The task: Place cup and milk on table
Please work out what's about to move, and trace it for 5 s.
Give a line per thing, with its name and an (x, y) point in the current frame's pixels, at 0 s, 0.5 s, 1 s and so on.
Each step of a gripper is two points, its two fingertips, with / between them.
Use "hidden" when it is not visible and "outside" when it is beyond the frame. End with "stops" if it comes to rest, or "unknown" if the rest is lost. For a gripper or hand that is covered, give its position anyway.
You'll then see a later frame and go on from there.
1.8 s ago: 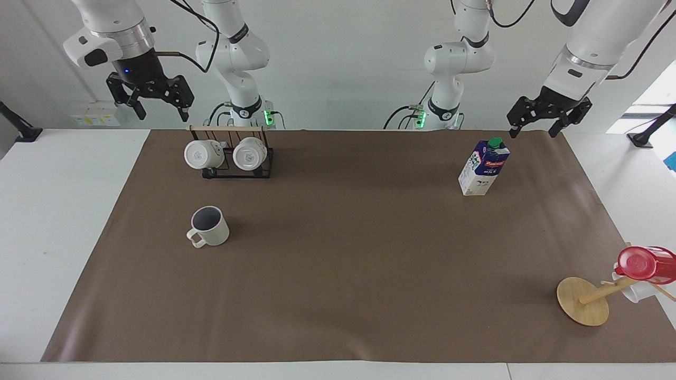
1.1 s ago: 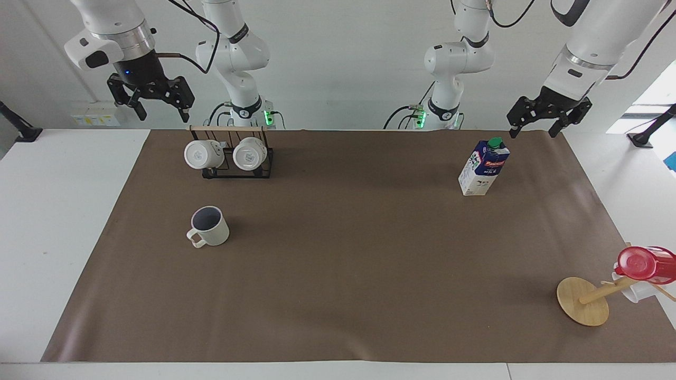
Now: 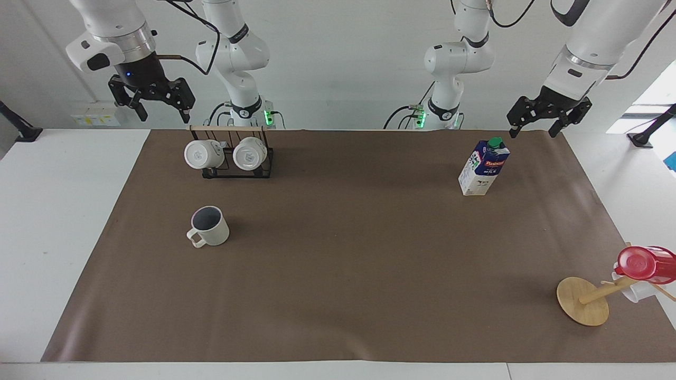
white mug with dark interior: (209, 226) (209, 226) (209, 226) (209, 226) (209, 226) (209, 226) (209, 226) (210, 226) (210, 227) (209, 226) (238, 215)
robot's left gripper: (516, 135)/(553, 133) (516, 135)/(553, 133) (516, 135)/(553, 133) (516, 135)/(553, 133) (518, 133)/(555, 131) (505, 124)/(540, 122) (493, 121)/(526, 119) (493, 131)/(523, 129) (489, 137)/(519, 136) (488, 142)/(517, 141) (483, 144)/(512, 144)
robot's right gripper: (146, 118)/(185, 120) (146, 118)/(185, 120) (147, 119)/(186, 122) (163, 145)/(201, 146) (187, 186)/(221, 186) (204, 218)/(236, 218) (207, 220)/(237, 220) (213, 223)/(232, 223) (223, 226)/(224, 226) (221, 228)/(223, 228) (249, 211)/(251, 211)

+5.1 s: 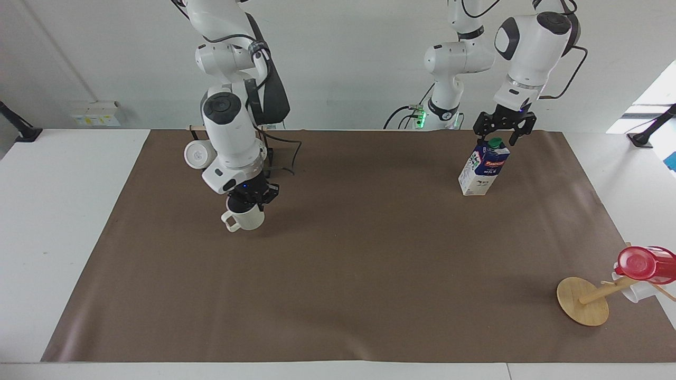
white mug with dark interior: (245, 212) (280, 202) (310, 196) (323, 196) (329, 197) stops
blue and white milk carton: (483, 168) (483, 168) (483, 168) (483, 168) (483, 168) (483, 168) (483, 168) (483, 169) (488, 163) (474, 161) (434, 163)
robot's left gripper: (482, 144)/(512, 144) (482, 145)/(512, 145) (480, 149)/(510, 151) (478, 150)/(508, 152) (478, 150)/(507, 152) (480, 152)/(502, 154) (482, 153)/(501, 155) (485, 152)/(504, 154) (488, 146)/(508, 147) (464, 142)/(482, 142) (431, 146)/(449, 144)
robot's right gripper: (259, 209)/(260, 209) (300, 198)/(301, 198) (321, 195)/(323, 195) (337, 195)/(339, 195) (343, 196)/(344, 196) (342, 198)/(344, 198) (337, 199)/(347, 199) (329, 195)/(358, 196) (301, 177)/(332, 179) (258, 174)/(290, 176) (210, 165)/(244, 167)

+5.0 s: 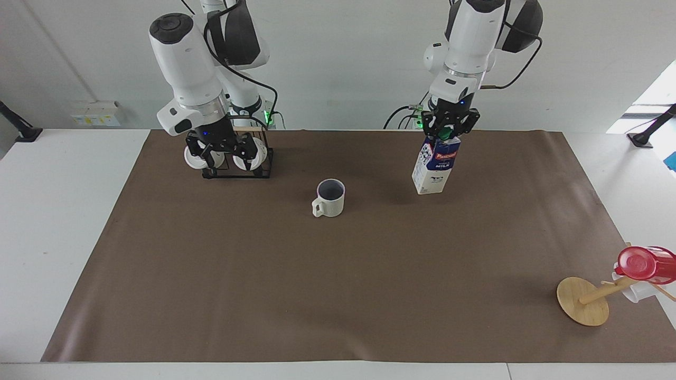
blue and white milk carton: (436, 163) (416, 167) (396, 179) (388, 189) (387, 190) (383, 187) stops
robot's left gripper: (436, 145)/(453, 144) (401, 153)/(418, 151) (387, 166)/(404, 164) (383, 175)/(399, 173) (381, 176)/(400, 174) (374, 174)/(400, 171) (374, 168)/(404, 164) (390, 159)/(423, 155) (448, 149)/(485, 147) (495, 141)/(533, 142) (496, 138)/(534, 141)
robot's right gripper: (213, 166)/(247, 168) (174, 153)/(209, 156) (156, 141)/(192, 144) (141, 114)/(179, 118) (147, 108)/(186, 112) stops

